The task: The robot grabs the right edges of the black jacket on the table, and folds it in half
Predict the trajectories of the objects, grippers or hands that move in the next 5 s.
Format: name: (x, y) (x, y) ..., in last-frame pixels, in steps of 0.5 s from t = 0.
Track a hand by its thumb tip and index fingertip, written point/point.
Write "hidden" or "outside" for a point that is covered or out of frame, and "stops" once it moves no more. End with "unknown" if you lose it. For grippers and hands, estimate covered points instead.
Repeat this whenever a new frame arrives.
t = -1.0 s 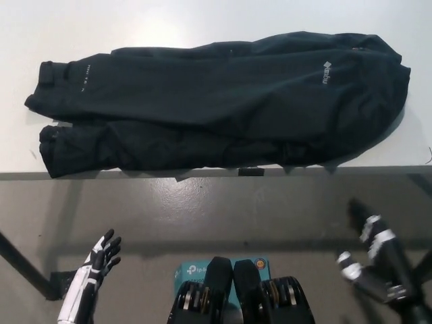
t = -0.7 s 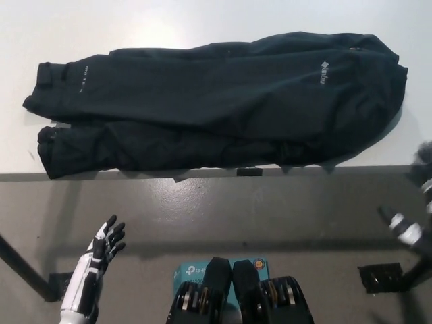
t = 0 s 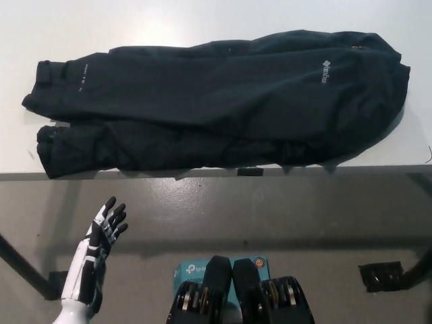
black jacket: (220, 104) (220, 104) (220, 104) (220, 104) (220, 104) (220, 104) (217, 103) (213, 103) (211, 104) (215, 103) (240, 99)
left robot hand: (95, 223)/(113, 198) (83, 224)/(101, 197) (76, 231)/(95, 204) (75, 232)/(94, 204) (74, 231)/(93, 203) (74, 229)/(92, 202) (74, 227)/(92, 199) (74, 227)/(92, 200) (74, 225)/(92, 198) (76, 219)/(95, 191) (77, 215)/(96, 187)
right robot hand: outside (427, 135)/(416, 88) (410, 134)/(402, 98) (407, 134)/(401, 101) (398, 136)/(397, 108) (383, 133)/(388, 107) (369, 117)/(375, 89) (361, 106)/(375, 81) (362, 106)/(376, 78) (373, 102)/(387, 72) (415, 53)/(427, 24)

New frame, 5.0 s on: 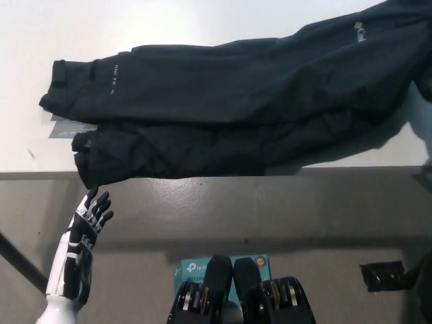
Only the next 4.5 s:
black jacket: (240, 99) (254, 90) (227, 90) (192, 93) (182, 95) stops
left robot hand: (77, 215)/(96, 187) (78, 206)/(97, 179) (77, 209)/(96, 183) (80, 212)/(99, 185) (84, 213)/(104, 187) (89, 217)/(109, 192) (90, 217)/(110, 192) (90, 221)/(109, 196) (90, 226)/(109, 201) (79, 233)/(97, 207)
right robot hand: (415, 53)/(427, 24) outside outside (124, 16)/(111, 0) (114, 86)/(95, 33) (115, 95)/(87, 35) outside outside (350, 157)/(356, 51) (336, 240)/(355, 165)

